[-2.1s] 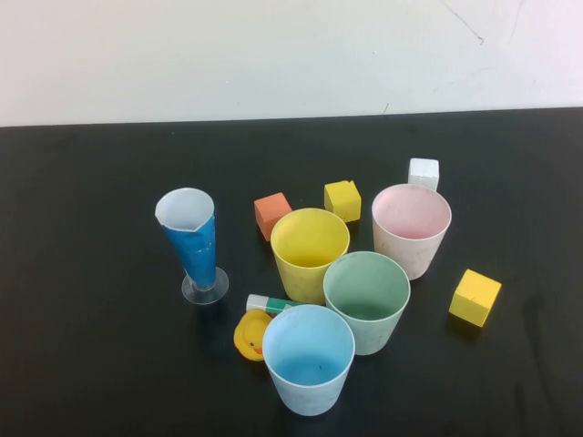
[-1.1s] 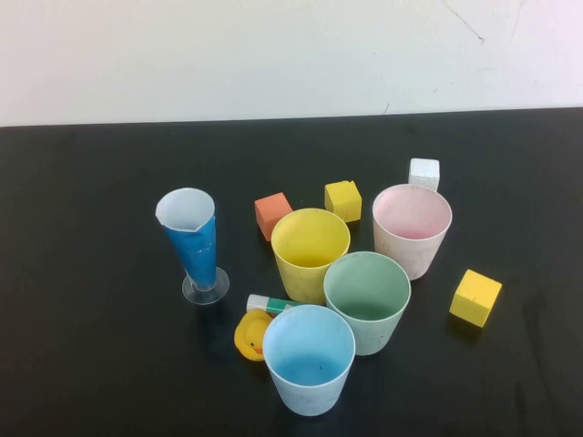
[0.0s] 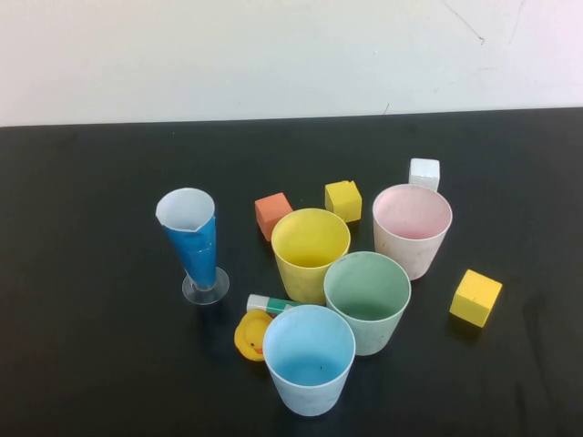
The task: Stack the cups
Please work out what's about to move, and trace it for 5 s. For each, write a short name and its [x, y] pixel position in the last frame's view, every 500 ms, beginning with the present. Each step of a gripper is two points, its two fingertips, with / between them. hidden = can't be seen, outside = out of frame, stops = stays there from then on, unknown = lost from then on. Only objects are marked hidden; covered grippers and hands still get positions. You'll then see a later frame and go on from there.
light blue cup: [309, 359] [309, 359] [309, 359] [311, 359] [313, 360] [313, 344] [336, 263] [353, 245] [361, 277] [366, 291] [370, 291]
robot's left gripper: outside outside [74, 298]/[74, 298] [202, 298]/[202, 298] [269, 351]/[301, 373] [296, 350]/[300, 353] [299, 251]/[300, 251] [346, 245]/[347, 246] [342, 246]/[355, 252] [310, 218]/[312, 219] [177, 349]/[178, 349]

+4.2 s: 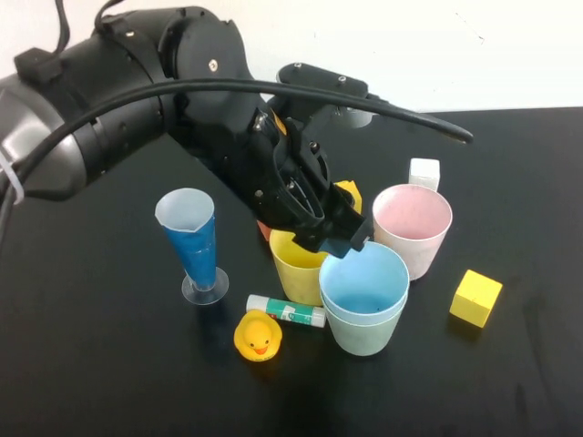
yellow cup: [310, 255] [310, 255] [310, 255] [310, 255] [310, 255] [310, 255] [308, 252] [315, 211] [345, 140] [408, 174] [424, 171]
robot's left gripper: [336, 244]/[359, 255] [267, 243]/[268, 243] [143, 402]/[143, 403] outside outside outside outside outside stops
robot's right gripper: outside outside outside [549, 216]/[549, 216] [383, 172]/[385, 165] [325, 215]/[339, 177] [308, 239]/[319, 211] [294, 185]/[295, 183] [368, 68]/[370, 65] [410, 149]/[412, 147] [432, 136]/[433, 134]

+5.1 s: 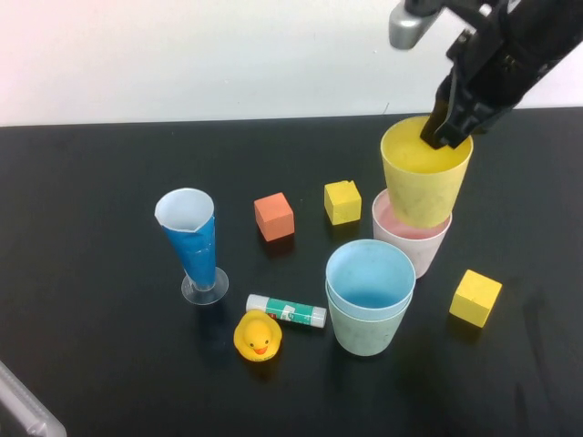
yellow cup: [425, 170] [423, 187] [421, 204] [424, 182] [388, 225] [373, 263] [372, 269] stops
pink cup: [411, 230] [415, 222] [420, 213] [421, 191] [386, 234] [371, 274] [371, 280] stops
robot's left gripper: outside outside outside outside outside outside outside [71, 423]/[71, 423] outside stops
robot's right gripper: [428, 143]/[429, 141] [405, 194]/[419, 175] [403, 213]/[413, 201] [405, 128]/[416, 109] [359, 231]/[367, 212] [346, 240]/[355, 220] [422, 212]/[426, 193] outside outside outside outside

